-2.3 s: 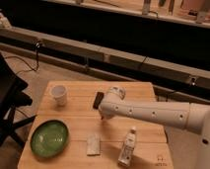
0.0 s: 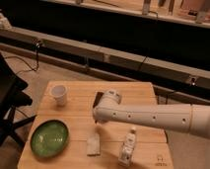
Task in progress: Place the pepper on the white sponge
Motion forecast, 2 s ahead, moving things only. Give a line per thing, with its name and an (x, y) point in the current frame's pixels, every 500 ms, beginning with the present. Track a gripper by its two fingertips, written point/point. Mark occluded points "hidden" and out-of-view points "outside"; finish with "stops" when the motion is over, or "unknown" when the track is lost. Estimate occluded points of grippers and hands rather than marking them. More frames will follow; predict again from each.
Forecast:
small red pepper: (96, 120) (93, 127) (90, 134) (88, 139) (86, 143)
robot's right gripper: (98, 121)/(96, 120) (94, 128)/(93, 127) (91, 134)/(89, 133) (91, 145)/(81, 137) (93, 151)/(79, 138)

